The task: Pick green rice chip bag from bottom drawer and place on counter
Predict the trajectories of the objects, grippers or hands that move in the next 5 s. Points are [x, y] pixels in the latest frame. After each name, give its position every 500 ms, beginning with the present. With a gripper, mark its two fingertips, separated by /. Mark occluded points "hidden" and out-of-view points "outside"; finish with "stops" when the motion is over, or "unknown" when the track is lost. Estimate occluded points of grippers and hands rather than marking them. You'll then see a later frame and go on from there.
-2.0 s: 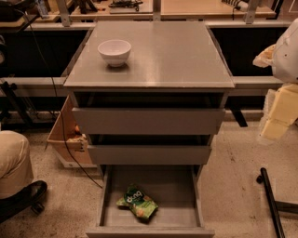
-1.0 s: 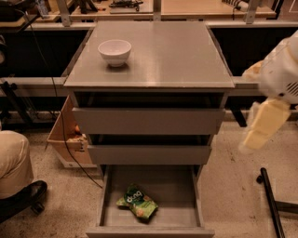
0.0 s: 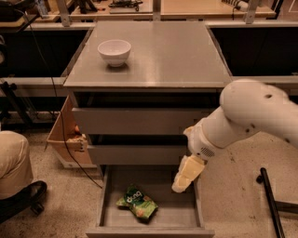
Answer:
robot gripper: [176, 190]/[184, 132] [146, 212]/[158, 158] [135, 220]/[147, 168] [129, 221]/[141, 172] [130, 215]/[142, 170] [133, 213]/[145, 171] [140, 217]/[151, 177] [141, 219]/[152, 181] [141, 219]/[151, 183] [139, 220]/[150, 184] [139, 220]/[150, 186]

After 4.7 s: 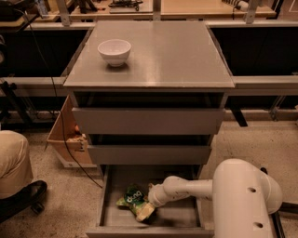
green rice chip bag: [137, 203] [137, 203] [137, 203] [136, 201] [137, 198] [142, 194] [148, 187] [153, 185] [155, 188] [157, 191] [157, 191]
robot gripper: [139, 220]/[149, 185] [139, 220]/[150, 186] [139, 219]/[150, 189] [139, 217]/[148, 194] [141, 210]/[147, 197] [146, 201]/[150, 194] [154, 194]/[157, 186] [159, 190]/[162, 183] [161, 192]/[164, 185] [163, 194]/[166, 188] [163, 196]/[166, 188]

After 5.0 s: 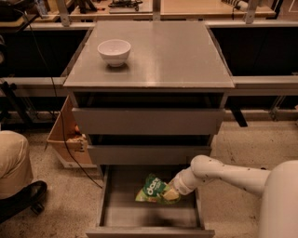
green rice chip bag: [157, 191] [159, 187] [162, 177] [166, 165] [174, 155] [183, 128] [191, 102] [189, 78] [182, 57] [176, 44] [171, 46]
robot gripper: [163, 196]/[166, 188] [167, 193]/[170, 184] [172, 185]/[174, 174] [178, 175]/[180, 161] [186, 165]/[188, 151] [196, 140]/[198, 123] [207, 115]/[207, 96] [205, 90]/[205, 70] [198, 67]/[198, 48] [190, 54]/[192, 36] [184, 56]/[187, 39]

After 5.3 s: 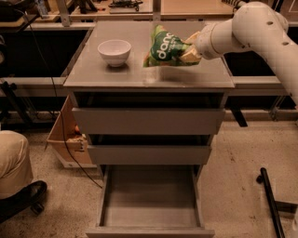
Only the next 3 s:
green rice chip bag: [169, 49] [167, 53] [161, 57] [164, 60] stops
robot gripper: [180, 58]/[184, 43] [178, 61]/[182, 47] [172, 66]/[176, 48] [174, 80]/[183, 36] [191, 92]/[201, 34] [215, 102]/[224, 37] [223, 108]/[231, 40]

